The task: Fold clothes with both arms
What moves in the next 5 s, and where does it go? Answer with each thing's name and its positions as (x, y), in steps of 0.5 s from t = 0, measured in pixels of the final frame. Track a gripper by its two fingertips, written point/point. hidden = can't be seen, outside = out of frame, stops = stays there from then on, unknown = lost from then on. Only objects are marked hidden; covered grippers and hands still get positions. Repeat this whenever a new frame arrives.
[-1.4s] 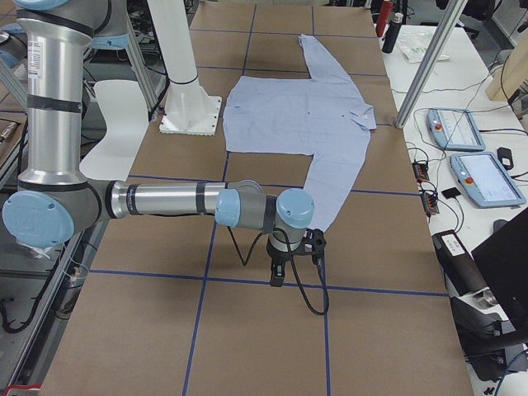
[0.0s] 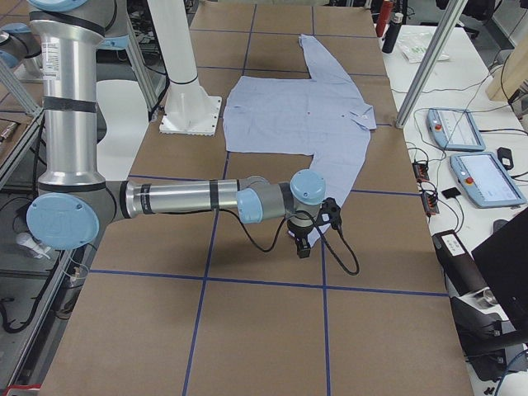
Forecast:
robot's right gripper: (294, 227)/(300, 252) (296, 230)/(304, 254) (304, 225)/(308, 247) (301, 219)/(303, 241) (296, 224)/(296, 246) (295, 226)/(295, 245) (295, 227)/(296, 241) (296, 229)/(296, 238) (298, 227)/(298, 228) (306, 194)/(306, 195) (323, 143)/(323, 144)

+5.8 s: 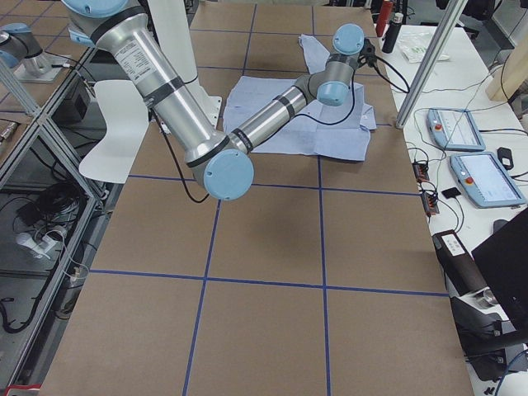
robot's left gripper: outside outside outside outside outside outside outside outside outside/(313, 1) (313, 14)/(314, 20) (312, 22)/(313, 28)
robot's right gripper: (337, 78)/(338, 79) (339, 63)/(340, 64) (337, 67)/(338, 68) (334, 74)/(334, 75) (326, 82)/(327, 83) (317, 86)/(317, 86) (312, 84)/(314, 87) (309, 75)/(316, 89) (316, 82)/(323, 95) (326, 84)/(331, 96) (327, 88)/(331, 102)

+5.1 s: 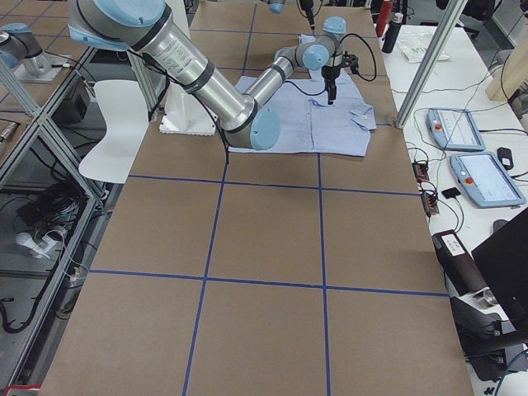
robot's left gripper: (311, 23)/(313, 30) (307, 33)/(309, 40) (307, 36)/(309, 41) (306, 36)/(308, 41) (303, 35)/(305, 40) (302, 34)/(304, 39) (301, 38)/(302, 43) (300, 39)/(301, 44) (301, 40)/(301, 41) (302, 35)/(302, 35) (311, 32)/(311, 32)
robot's right gripper: (327, 90)/(330, 104) (325, 95)/(328, 108) (325, 95)/(328, 109) (325, 95)/(328, 109) (325, 95)/(328, 109) (325, 96)/(329, 109) (325, 96)/(329, 109) (326, 95)/(329, 109) (326, 96)/(329, 109) (327, 100)/(330, 114) (327, 129)/(330, 144)

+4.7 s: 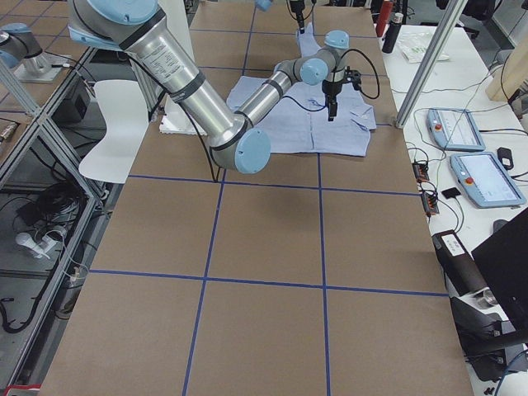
robot's left gripper: (303, 33)/(303, 34) (317, 29)/(317, 29) (325, 25)/(325, 26) (325, 32)/(325, 32) (316, 47)/(316, 48) (314, 60)/(314, 60) (312, 75)/(312, 75) (308, 92)/(308, 92) (306, 104)/(306, 104) (301, 108)/(300, 108) (294, 112)/(294, 113)
robot's right gripper: (327, 108)/(330, 123) (325, 140)/(329, 156) (318, 153)/(322, 170) stops

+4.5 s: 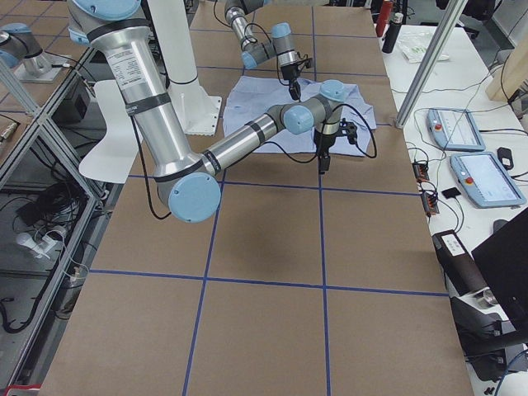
robot's left gripper: (300, 109)/(300, 109) (294, 113)/(294, 113) (291, 113)/(289, 114) (288, 111)/(280, 112) (292, 108)/(286, 111) (296, 92)/(292, 95) (293, 72)/(290, 77) (289, 63)/(287, 69) stops
robot's right gripper: (318, 156)/(321, 173) (319, 154)/(322, 171) (319, 154)/(321, 171) (318, 154)/(321, 171) (312, 146)/(314, 164) (293, 133)/(292, 152) (268, 129)/(266, 147) (247, 133)/(245, 149) (237, 135)/(235, 150) (234, 139)/(232, 154) (233, 142)/(231, 153)

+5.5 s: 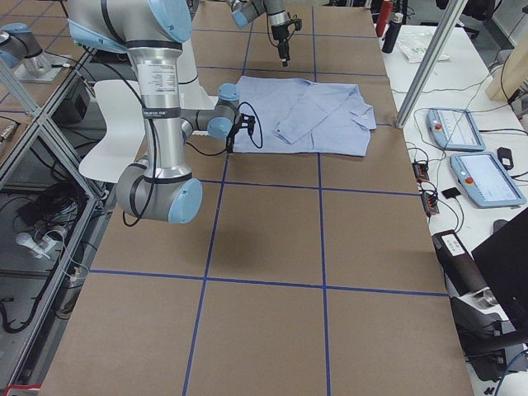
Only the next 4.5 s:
robot's left gripper: (288, 62)/(286, 67) (288, 62)/(286, 67) (288, 62)/(286, 67) (288, 62)/(286, 67) (288, 62)/(286, 67) (288, 62)/(286, 67) (287, 62)/(286, 68) (278, 61)/(278, 68) (257, 70)/(260, 77) (248, 71)/(251, 79)
robot's right gripper: (232, 143)/(231, 152) (232, 143)/(230, 152) (231, 144)/(230, 152) (230, 145)/(229, 152) (230, 147)/(229, 150) (230, 148)/(230, 148) (228, 143)/(228, 143) (228, 140)/(228, 141) stops

